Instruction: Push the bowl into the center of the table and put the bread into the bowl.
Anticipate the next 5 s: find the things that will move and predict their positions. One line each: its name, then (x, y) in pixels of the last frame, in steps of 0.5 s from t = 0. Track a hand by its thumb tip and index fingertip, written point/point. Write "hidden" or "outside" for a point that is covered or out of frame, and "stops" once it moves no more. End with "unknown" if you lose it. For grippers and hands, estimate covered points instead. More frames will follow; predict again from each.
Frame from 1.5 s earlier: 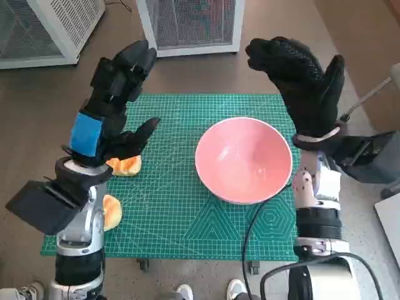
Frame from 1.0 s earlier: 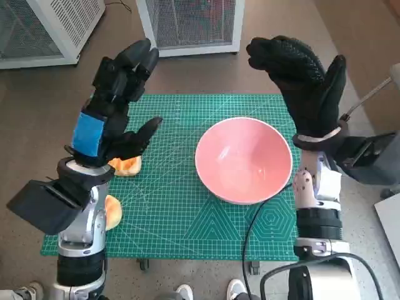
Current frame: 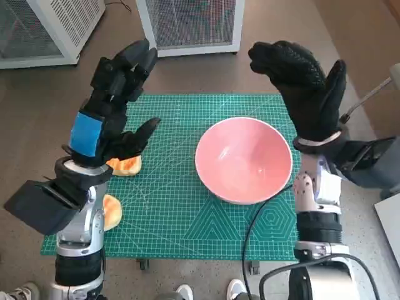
pink bowl: (244, 161) (244, 161) (244, 161) (244, 161) (244, 161) (244, 161) (244, 161) (244, 161) (239, 162) (230, 165) (219, 167)
left: (158, 119)/(146, 42) (158, 121)/(146, 44) (159, 123)/(147, 46) (157, 124)/(145, 46) (157, 124)/(145, 47) (156, 124)/(144, 48) (155, 125)/(143, 48) (154, 125)/(142, 49) (154, 127)/(141, 52) (150, 129)/(138, 55) (146, 131)/(132, 58)
right: (341, 62)/(279, 43) (351, 67)/(292, 48) (361, 72)/(306, 52) (370, 80)/(318, 61) (369, 88)/(321, 70) (362, 98)/(318, 83) (353, 108)/(314, 97) (344, 118)/(309, 111) (325, 121)/(293, 115) (309, 118)/(278, 113) (295, 110)/(264, 106)

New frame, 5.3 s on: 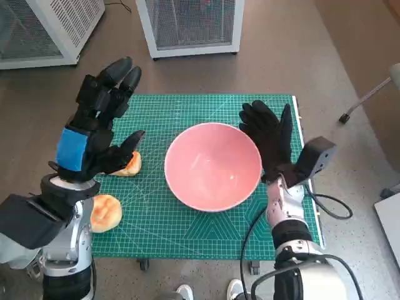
left: (143, 132)/(129, 59) (140, 133)/(124, 60) (134, 133)/(117, 58) (126, 135)/(108, 59) (111, 153)/(99, 77) (104, 168)/(101, 100) (100, 173)/(97, 109) (104, 175)/(106, 122) (110, 177)/(118, 130) (119, 177)/(130, 135) (123, 176)/(133, 142)
right: (288, 105)/(256, 102) (283, 95)/(250, 92) (300, 82)/(260, 73) (327, 72)/(276, 53) (338, 76)/(283, 55) (340, 79)/(283, 58) (341, 79)/(284, 58) (341, 80)/(285, 60) (341, 82)/(286, 61) (341, 83)/(287, 63) (343, 85)/(289, 64)

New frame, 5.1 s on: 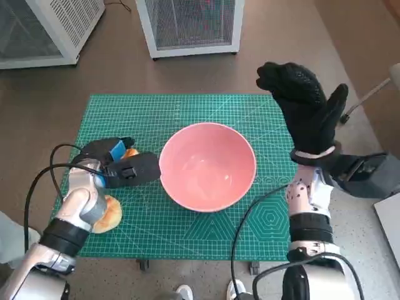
striped rectangular bread: (118, 161) (116, 162) (119, 148) (139, 129) (177, 135) (199, 149) (207, 159) (216, 167) (212, 168) (196, 180) (212, 166)
left: (123, 176)/(133, 142) (124, 174)/(132, 148) (127, 162)/(135, 134) (143, 149)/(157, 113) (174, 152)/(197, 118) (193, 163)/(221, 133) (198, 173)/(230, 144) (196, 181)/(230, 138) (191, 194)/(223, 136) (134, 202)/(149, 127) (89, 224)/(98, 147)
right: (344, 86)/(289, 65) (346, 88)/(291, 66) (344, 90)/(289, 69) (343, 91)/(288, 71) (346, 91)/(290, 71) (348, 92)/(293, 72) (350, 92)/(295, 72) (350, 93)/(295, 72) stops

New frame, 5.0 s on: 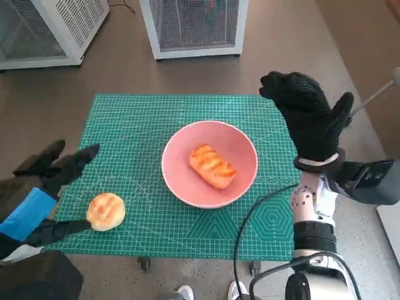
striped rectangular bread: (212, 166) (208, 170) (208, 171) (208, 171) (208, 171) (208, 171) (208, 171) (209, 171) (210, 170) (206, 170) (205, 171)
round bread bun: (106, 212) (104, 213) (103, 213) (103, 213) (103, 213) (104, 211) (103, 209) (104, 198) (119, 169) (173, 145) (199, 141)
left: (89, 224)/(98, 147) (99, 246)/(113, 172) (103, 241)/(116, 178) (105, 234)/(113, 179) (107, 230)/(111, 181) (109, 227)/(114, 186) (109, 225)/(116, 190) (109, 215)/(117, 180) (116, 187)/(132, 150) (163, 161)/(189, 125) (186, 157)/(216, 123)
right: (349, 94)/(292, 74) (351, 94)/(296, 74) (353, 93)/(297, 73) (356, 92)/(299, 72) (355, 93)/(298, 73) (356, 95)/(299, 74) (357, 96)/(300, 75) (356, 98)/(301, 77) (359, 98)/(304, 76) (357, 100)/(302, 79) (357, 106)/(303, 85)

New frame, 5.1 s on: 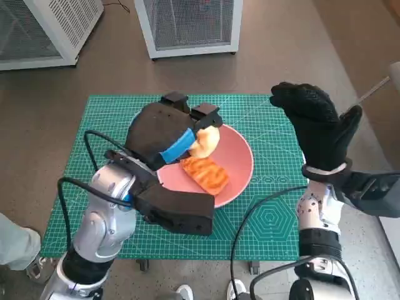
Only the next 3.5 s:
round bread bun: (202, 141) (204, 148) (207, 154) (212, 160) (218, 166) (214, 174) (204, 182) (196, 188)
left: (189, 157)/(220, 123) (191, 164)/(222, 124) (186, 163)/(210, 112) (172, 149)/(174, 80) (158, 134)/(139, 48) (149, 124)/(119, 28) (144, 117)/(110, 15) (139, 111)/(102, 5)
right: (358, 107)/(304, 86) (359, 109)/(305, 87) (362, 107)/(307, 83) (366, 98)/(307, 72) (369, 90)/(308, 61) (369, 80)/(307, 49) (367, 70)/(303, 38) (366, 61)/(300, 29)

